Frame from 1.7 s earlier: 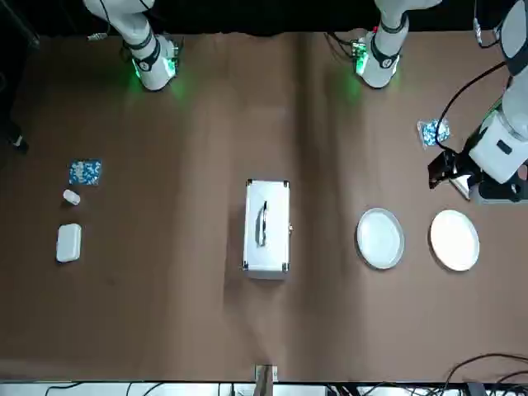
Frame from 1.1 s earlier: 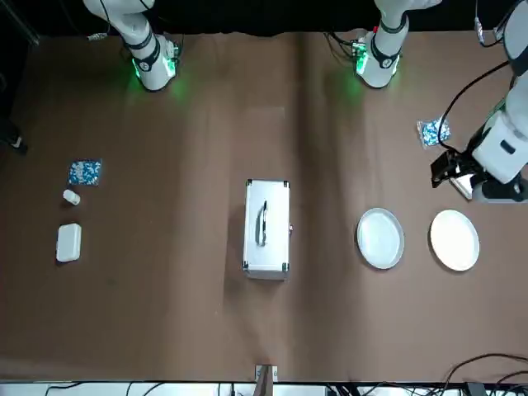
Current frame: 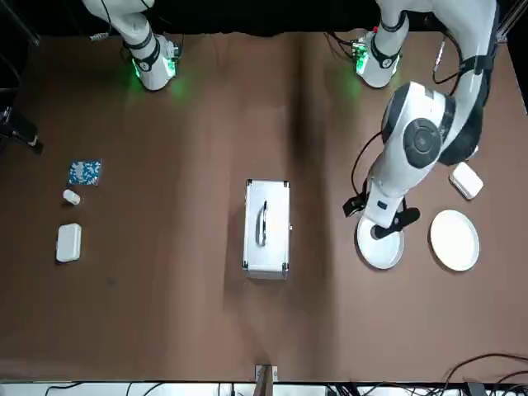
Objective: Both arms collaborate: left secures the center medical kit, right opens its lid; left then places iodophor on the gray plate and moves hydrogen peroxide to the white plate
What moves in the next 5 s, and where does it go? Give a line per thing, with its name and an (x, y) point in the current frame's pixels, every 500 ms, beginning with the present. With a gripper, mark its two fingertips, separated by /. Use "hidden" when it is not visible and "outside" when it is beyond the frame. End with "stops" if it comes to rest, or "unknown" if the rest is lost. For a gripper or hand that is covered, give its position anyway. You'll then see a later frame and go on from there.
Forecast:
left gripper: (39, 153)/(42, 148) (38, 153)/(42, 148) (37, 154)/(41, 149) (36, 156)/(39, 151) (45, 157)/(49, 152) (77, 162)/(81, 157) (132, 173)/(135, 168) (198, 189)/(201, 184) (251, 203)/(255, 198) (264, 208)/(270, 205) (266, 211)/(271, 209)
right gripper: (345, 212)/(348, 216) (332, 222)/(336, 225) (321, 232)/(325, 236) (319, 246)/(324, 248) (312, 255)/(317, 257) (307, 262)/(312, 264) (302, 260)/(307, 262) (298, 254)/(303, 257) (295, 250)/(300, 252) stops

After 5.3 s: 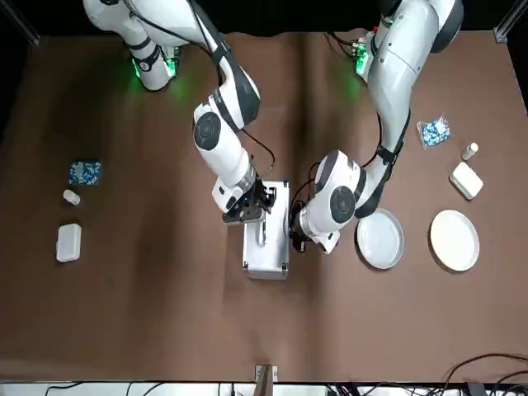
silver medical kit with hinged lid: (266, 229) (266, 228) (266, 228) (264, 227) (263, 225) (261, 224) (258, 224) (255, 223) stops
left gripper: (265, 212)/(270, 210) (262, 213)/(266, 211) (259, 214)/(263, 212) (253, 211)/(256, 209) (246, 209)/(250, 205) (239, 206)/(243, 202) (230, 208)/(232, 204) (220, 209)/(222, 205) (217, 213)/(218, 209) (216, 218)/(217, 213) (215, 223)/(216, 218)

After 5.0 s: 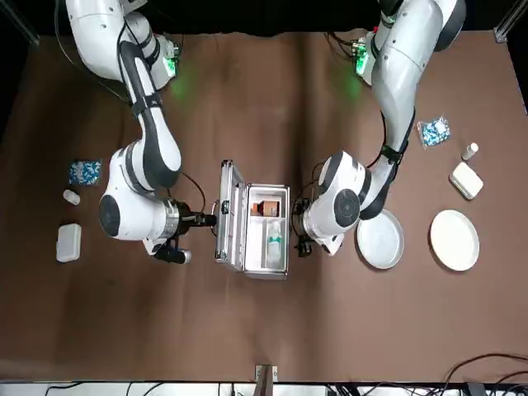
left gripper: (215, 223)/(216, 218) (204, 227)/(205, 222) (193, 230)/(193, 225) (159, 241)/(159, 236) (99, 225)/(101, 219) (41, 174)/(45, 168) (42, 162)/(45, 157) (28, 159)/(31, 154) (27, 163)/(31, 158) (34, 164)/(37, 159) (42, 163)/(45, 158)
right gripper: (299, 253)/(304, 256) (293, 244)/(298, 246) (286, 234)/(291, 236) (273, 222)/(276, 227) (263, 219)/(265, 230) (262, 210)/(261, 227) (262, 207)/(261, 226) (261, 204)/(261, 222) (261, 202)/(259, 219) stops

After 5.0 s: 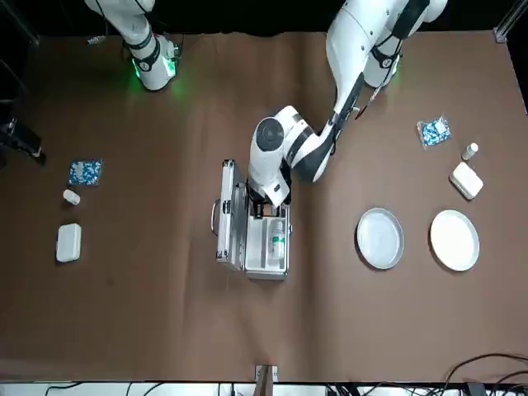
brown iodophor bottle with orange cap: (266, 209) (266, 208) (266, 205) (266, 204) (266, 204) (267, 208) (282, 222) (298, 235) (328, 238) (358, 241) (382, 240)
right gripper: (261, 202)/(259, 218) (261, 201)/(259, 216) (261, 198)/(259, 213) (261, 197)/(260, 213) (262, 198)/(261, 213) (262, 201)/(260, 217) (278, 215)/(278, 231) (295, 229)/(297, 244) (327, 230)/(328, 246) (359, 231)/(359, 248) (384, 229)/(384, 247)

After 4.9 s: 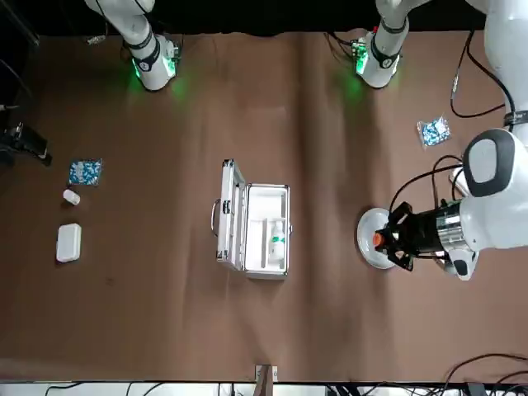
brown iodophor bottle with orange cap: (380, 243) (387, 234) (391, 228) (393, 226) (394, 223) (388, 224) (385, 225) (383, 226) stops
right gripper: (382, 232)/(382, 249) (390, 223)/(388, 239) (395, 217)/(392, 233) (396, 215)/(392, 231) (397, 212)/(392, 226) (392, 214)/(387, 227) (390, 216)/(385, 228) (388, 217)/(384, 229) (388, 215)/(384, 230) (387, 209)/(387, 239) (395, 213)/(394, 245)

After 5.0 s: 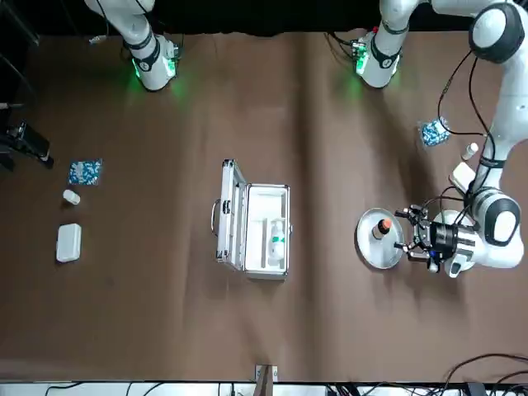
left gripper: (50, 167)/(53, 163) (51, 165)/(54, 161) (52, 164)/(55, 159) (52, 162)/(55, 157) (42, 163)/(45, 158) (32, 164)/(35, 159) (23, 165)/(27, 160) (27, 163)/(31, 158) (31, 163)/(35, 158) (35, 162)/(38, 157) (40, 160)/(44, 155)
right gripper: (395, 213)/(394, 245) (375, 215)/(377, 240) (356, 216)/(359, 235) (336, 218)/(341, 230) (315, 214)/(321, 224) (293, 210)/(302, 217) (274, 208)/(285, 214) (268, 220)/(284, 223) (267, 227)/(285, 229) (268, 232)/(285, 234) (269, 233)/(285, 234)

